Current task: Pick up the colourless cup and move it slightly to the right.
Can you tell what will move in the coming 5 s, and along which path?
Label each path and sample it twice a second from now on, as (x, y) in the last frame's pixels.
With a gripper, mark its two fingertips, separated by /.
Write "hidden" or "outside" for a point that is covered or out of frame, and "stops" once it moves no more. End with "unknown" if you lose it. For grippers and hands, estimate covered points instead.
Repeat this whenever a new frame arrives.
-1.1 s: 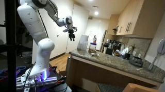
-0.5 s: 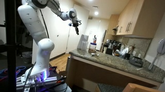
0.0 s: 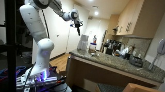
clear plastic cup: (84, 46) (84, 46) (84, 46) (84, 46) (84, 46) (84, 46) (84, 47) (88, 42) (92, 37) (96, 32) (100, 35)
gripper: (80, 35)/(80, 34) (84, 38)/(85, 36) (83, 39)/(85, 37) (84, 42)/(85, 40) (83, 44)/(85, 42) (83, 45)/(84, 44) (84, 45)/(84, 44) (81, 35)/(82, 35) (83, 31)/(83, 31) (94, 28)/(94, 28) (97, 32)/(97, 32)

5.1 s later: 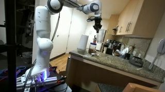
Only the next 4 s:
clear plastic cup: (100, 36) (101, 46) (101, 46) (102, 44) (102, 46) (103, 50) (103, 53) (103, 54) (103, 54)
gripper: (98, 33)/(98, 33) (99, 43)/(100, 42) (99, 43)/(99, 43) (100, 41)/(100, 41) (100, 43)/(100, 43) (101, 47)/(101, 47) (100, 49)/(100, 49) (100, 50)/(100, 50) (100, 51)/(101, 51)

